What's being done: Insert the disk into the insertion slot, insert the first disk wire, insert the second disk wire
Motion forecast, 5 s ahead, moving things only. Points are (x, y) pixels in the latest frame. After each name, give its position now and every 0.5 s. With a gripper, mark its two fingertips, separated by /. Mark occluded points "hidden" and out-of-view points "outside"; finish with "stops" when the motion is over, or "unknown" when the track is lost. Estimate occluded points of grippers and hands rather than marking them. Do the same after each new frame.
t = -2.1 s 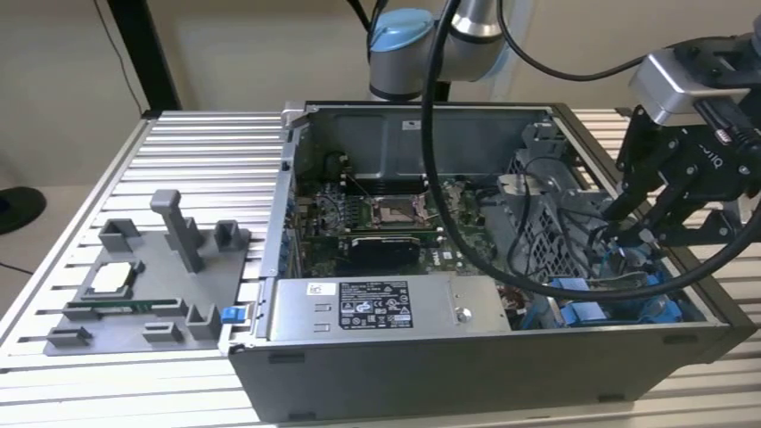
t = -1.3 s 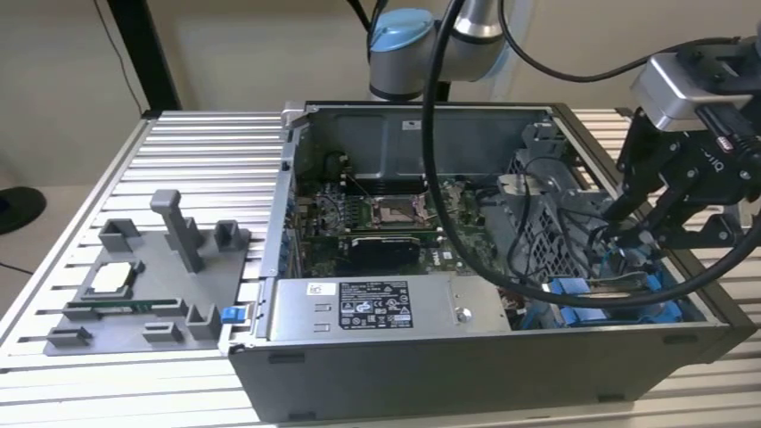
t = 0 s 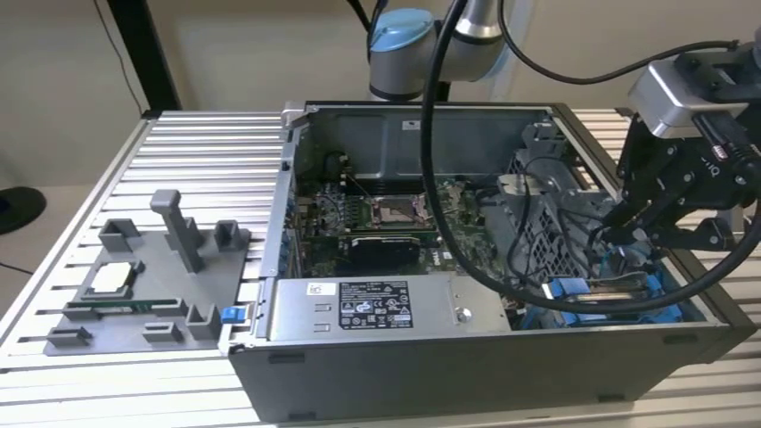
gripper: (616, 229)/(616, 229) (615, 227)/(615, 227) (615, 227)/(615, 227) (615, 227)/(615, 227) (615, 227)/(615, 227) (619, 235)/(619, 235) (624, 246)/(624, 246) (628, 251)/(628, 251) (635, 256)/(635, 256) (638, 261)/(638, 261) (637, 262)/(637, 262)

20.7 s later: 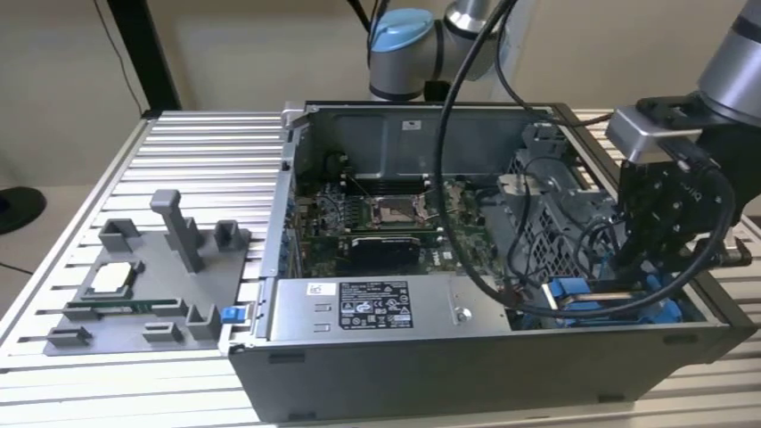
gripper: (628, 269)/(628, 269) (636, 258)/(636, 258) (643, 249)/(643, 249) (647, 249)/(647, 249) (662, 248)/(662, 248) (670, 247)/(670, 247) (651, 208)/(712, 274) (658, 209)/(720, 275) (663, 214)/(726, 283) (661, 210)/(719, 281) (656, 198)/(707, 271)

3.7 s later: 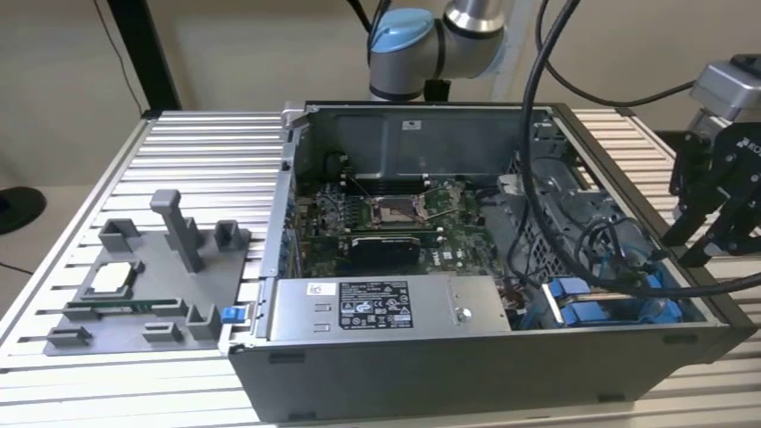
gripper: (660, 211)/(723, 278) (663, 215)/(727, 285) (659, 205)/(714, 277) (655, 193)/(702, 267) (651, 181)/(692, 256) (650, 169)/(683, 245) (650, 157)/(677, 235) (651, 152)/(675, 231) (651, 152)/(675, 232) (654, 156)/(678, 236) (661, 164)/(688, 247)

